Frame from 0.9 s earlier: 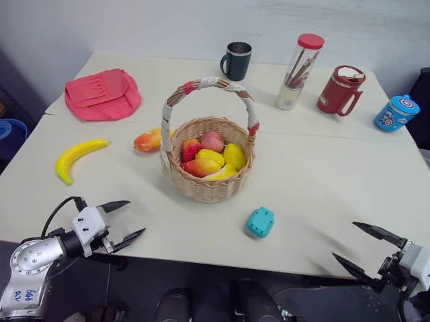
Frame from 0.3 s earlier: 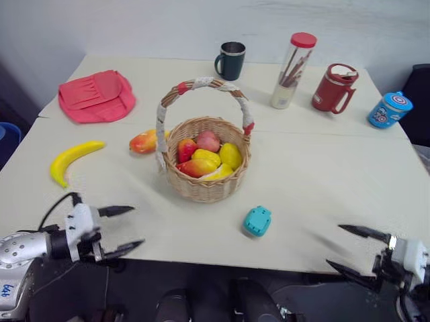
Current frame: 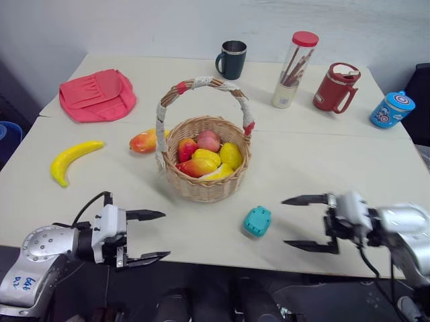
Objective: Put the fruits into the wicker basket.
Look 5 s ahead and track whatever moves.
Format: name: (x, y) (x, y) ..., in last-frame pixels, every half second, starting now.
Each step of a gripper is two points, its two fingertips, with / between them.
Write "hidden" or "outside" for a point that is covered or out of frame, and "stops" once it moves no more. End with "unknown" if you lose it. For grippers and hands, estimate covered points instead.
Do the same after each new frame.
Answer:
small teal plastic case: (257, 221) (260, 219) (261, 222) (313, 202) (364, 181) hidden hidden hidden hidden hidden hidden
yellow banana: (71, 158) (76, 156) (76, 156) (70, 158) (64, 161) (66, 160) (73, 155) (64, 156) (65, 170) (156, 149) (213, 131)
left gripper: (166, 215)/(171, 252) (169, 215)/(175, 251) (171, 208)/(178, 243) (179, 200)/(188, 236) (187, 191)/(198, 229) (42, 190)/(79, 203) (0, 195)/(4, 208) (62, 160)/(75, 163) (52, 174)/(64, 179) (137, 154)/(146, 160) (161, 148)/(170, 153)
right gripper: (281, 203)/(283, 241) (247, 205)/(256, 237) (250, 211)/(261, 239) (312, 182)/(305, 205) (374, 154)/(350, 172) (296, 127)/(282, 168) (271, 129)/(259, 175) (264, 120)/(254, 168) (268, 137)/(257, 182) (277, 136)/(264, 176) (284, 132)/(268, 170)

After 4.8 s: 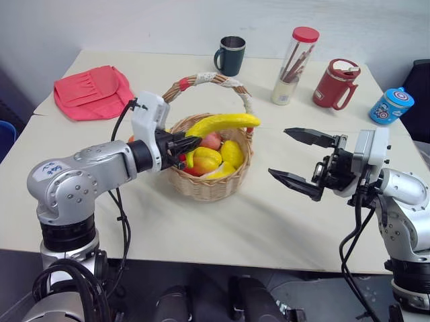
yellow banana: (215, 128) (210, 136) (204, 143) (201, 144) (199, 144) (207, 143) (212, 142) (205, 142) (196, 144) (194, 145) (245, 141)
red-yellow mango: (148, 138) (148, 138) (148, 138) (146, 138) (146, 137) (157, 155) (174, 166) (201, 149) (191, 151) (187, 152) (238, 141)
wicker basket: (208, 146) (208, 146) (208, 146) (206, 146) (203, 145) (211, 144) (217, 143) (210, 143) (200, 145) (198, 147) (248, 141)
left gripper: (195, 134)/(202, 140) (109, 171)/(122, 172) (24, 208)/(42, 205) (59, 177)/(75, 181) (140, 130)/(156, 145) (150, 148)/(164, 171) (165, 157)/(178, 186) (183, 143)/(200, 169) (133, 155)/(141, 193) (98, 152)/(112, 188) (127, 149)/(137, 183)
right gripper: (284, 131)/(268, 169) (284, 133)/(268, 172) (284, 136)/(269, 176) (279, 129)/(261, 170) (276, 119)/(256, 158) (275, 119)/(257, 158) (275, 120)/(258, 157) (274, 121)/(261, 154) (252, 109)/(249, 135) (226, 118)/(226, 125) (285, 127)/(273, 136)

